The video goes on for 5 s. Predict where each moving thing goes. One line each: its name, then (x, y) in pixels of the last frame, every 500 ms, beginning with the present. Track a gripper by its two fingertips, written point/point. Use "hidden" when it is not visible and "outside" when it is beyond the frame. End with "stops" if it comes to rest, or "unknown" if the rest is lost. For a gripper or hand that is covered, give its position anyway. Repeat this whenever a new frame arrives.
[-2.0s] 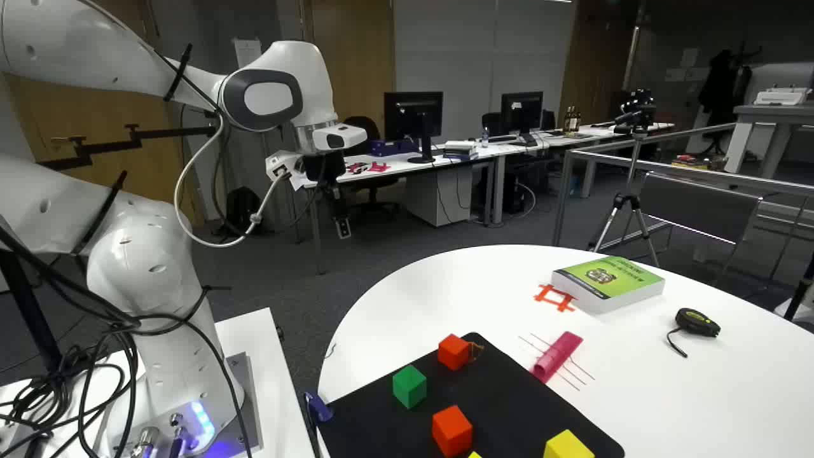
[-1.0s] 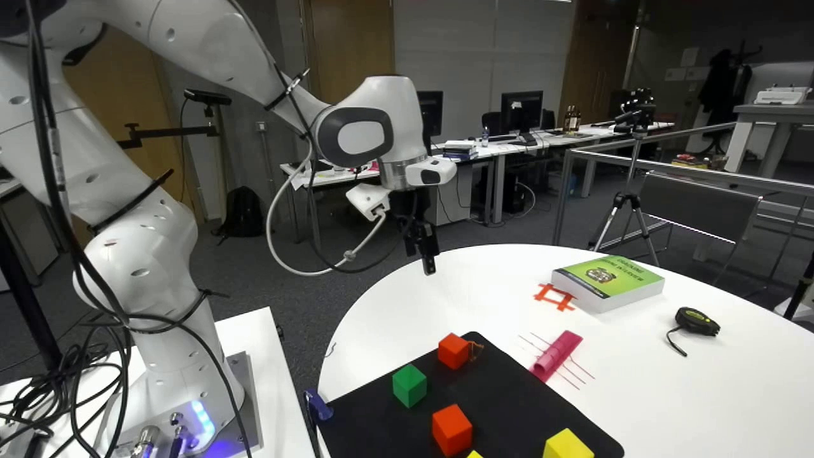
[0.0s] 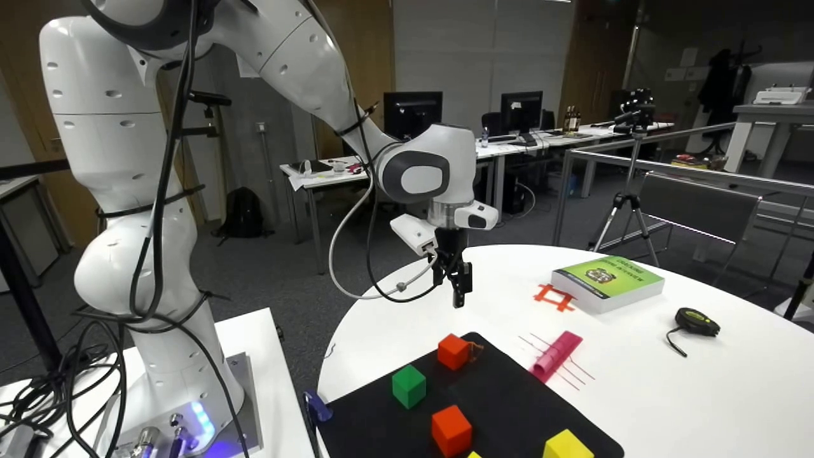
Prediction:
red cube: (454, 352) (454, 352) (454, 352) (455, 352) (455, 354) (456, 352) (466, 346) (484, 351) (494, 364) (499, 375) (501, 381)
gripper: (459, 307)/(439, 286) (451, 321)/(429, 302) (465, 340)/(436, 326) (472, 353)/(445, 339) (466, 353)/(444, 340) (467, 352)/(452, 343) (472, 345)/(457, 334) (499, 350)/(480, 339) (508, 366)/(489, 353) (514, 380)/(494, 366) (513, 382)/(492, 369)

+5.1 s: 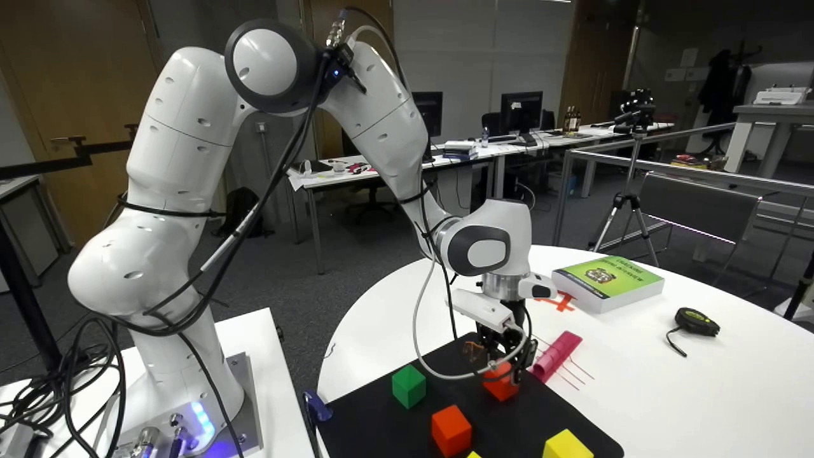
red cube: (501, 382) (514, 385) stops
gripper: (514, 382)/(494, 369) (528, 385)/(506, 372) (528, 394)/(505, 380) (536, 391)/(500, 369) (510, 367)/(481, 346) (431, 371)/(407, 349) (389, 368)/(371, 343) (404, 371)/(383, 349) (415, 380)/(391, 359) (424, 387)/(398, 367) (425, 390)/(398, 370)

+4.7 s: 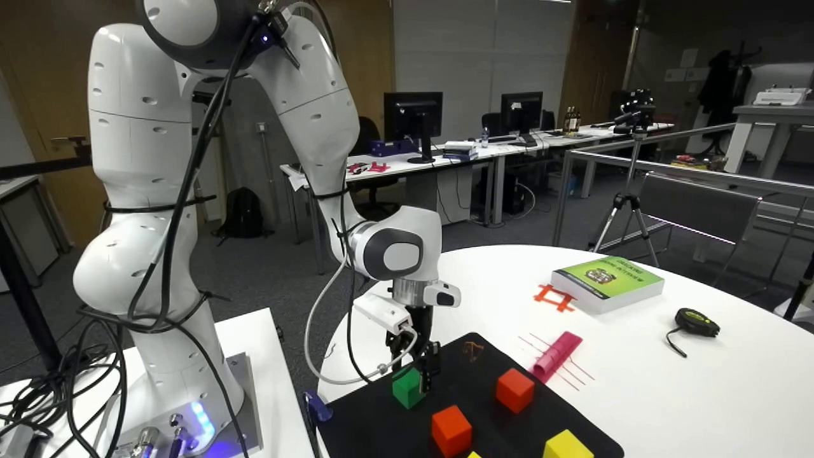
green cube: (410, 387) (410, 387) (410, 386) (416, 381) (444, 355) (469, 337) (468, 337) (470, 338) (488, 341) (505, 344) (516, 359)
gripper: (424, 390)/(397, 370) (425, 389)/(398, 369) (423, 388)/(398, 371) (427, 384)/(411, 373) (458, 356)/(440, 344) (483, 340)/(464, 329) (481, 342)/(462, 331) (481, 340)/(463, 328) (501, 339)/(483, 327) (521, 345)/(500, 334) (534, 367)/(511, 354)

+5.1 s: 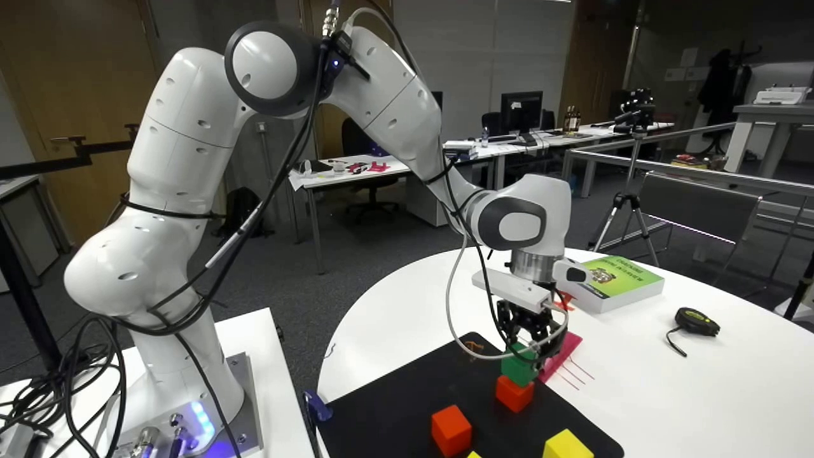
gripper: (536, 370)/(513, 356) (534, 373)/(511, 359) (532, 375)/(509, 361) (537, 379)/(506, 360) (541, 370)/(503, 346) (525, 364)/(489, 333) (492, 372)/(463, 335) (489, 370)/(461, 332) (480, 411)/(455, 374) (469, 442)/(444, 405) (465, 448)/(443, 419)

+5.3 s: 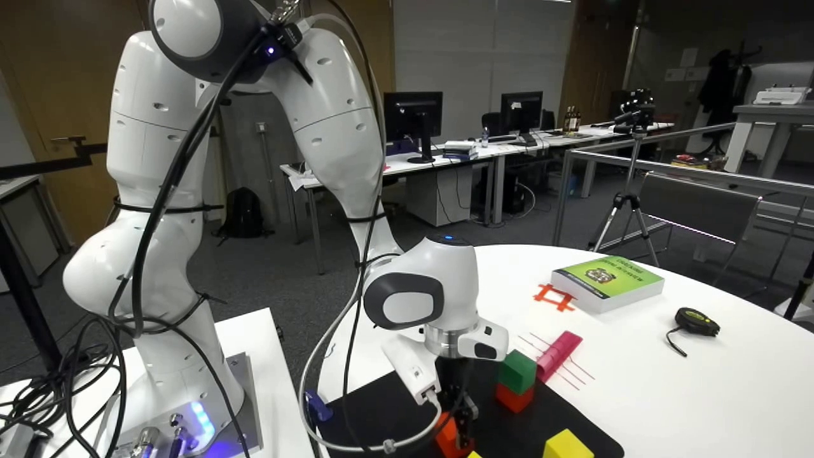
red cube: (454, 435) (459, 400) (463, 365) (467, 337) (480, 315) (502, 321) (513, 329) (518, 335) (517, 340) stops
gripper: (462, 445)/(446, 424) (477, 407)/(460, 388) (480, 344)/(462, 328) (476, 346)/(459, 330) (487, 324)/(470, 309) (514, 328)/(494, 314) (525, 341)/(505, 326) (530, 344)/(509, 329) (529, 347)/(506, 332) stops

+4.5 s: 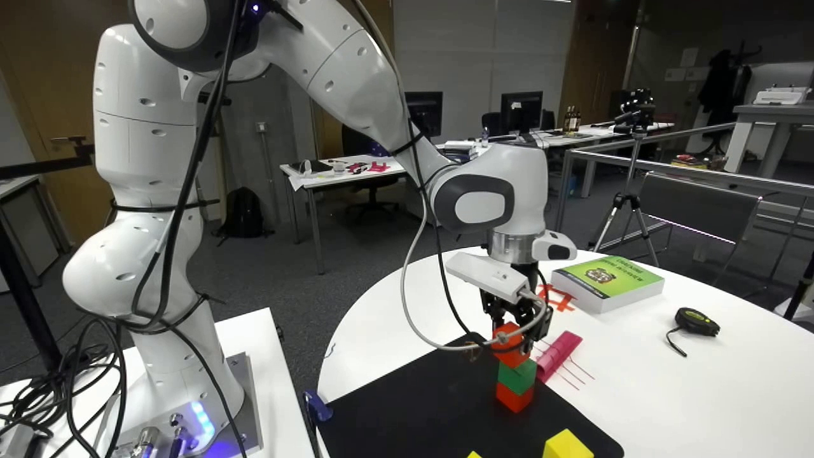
gripper: (524, 354)/(500, 340) (527, 350)/(503, 337) (530, 352)/(505, 339) (531, 359)/(506, 346) (533, 360)/(507, 347) (533, 360)/(507, 347) (532, 357)/(507, 344) (533, 357)/(508, 345) (537, 357)/(505, 343) (546, 354)/(502, 334) (558, 339)/(512, 314)

